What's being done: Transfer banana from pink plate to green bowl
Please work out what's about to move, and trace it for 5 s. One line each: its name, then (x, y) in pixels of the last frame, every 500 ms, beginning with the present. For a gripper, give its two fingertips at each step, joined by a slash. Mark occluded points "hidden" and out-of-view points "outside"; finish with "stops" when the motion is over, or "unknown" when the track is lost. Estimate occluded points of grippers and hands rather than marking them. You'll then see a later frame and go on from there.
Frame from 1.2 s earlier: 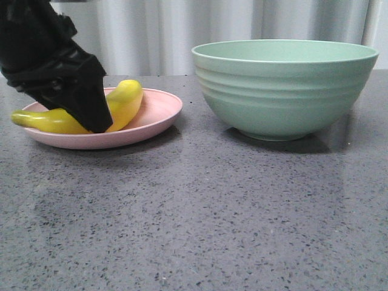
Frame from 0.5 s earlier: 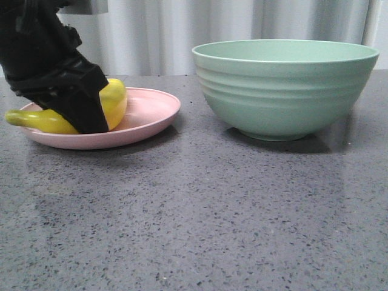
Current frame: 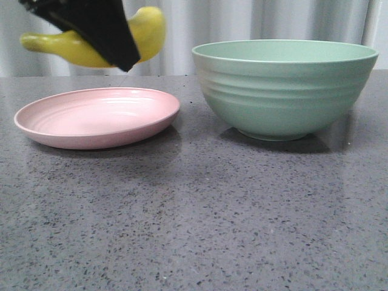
yellow banana: (100, 42) (149, 9) (152, 17) (155, 25) (198, 29) (242, 33) (269, 48) (271, 72) stops
left black gripper: (129, 69)/(110, 57) (189, 37)/(169, 27) (189, 48)/(169, 37) (190, 60)/(170, 47) (192, 45)/(159, 38) (195, 30)/(148, 28) (196, 21)/(141, 23) (195, 20)/(141, 22) outside outside outside
right black gripper: outside outside outside (250, 18)/(241, 2) (275, 13)/(265, 1) (301, 9)/(289, 1) (318, 6)/(308, 0) (323, 4)/(315, 0) outside outside outside

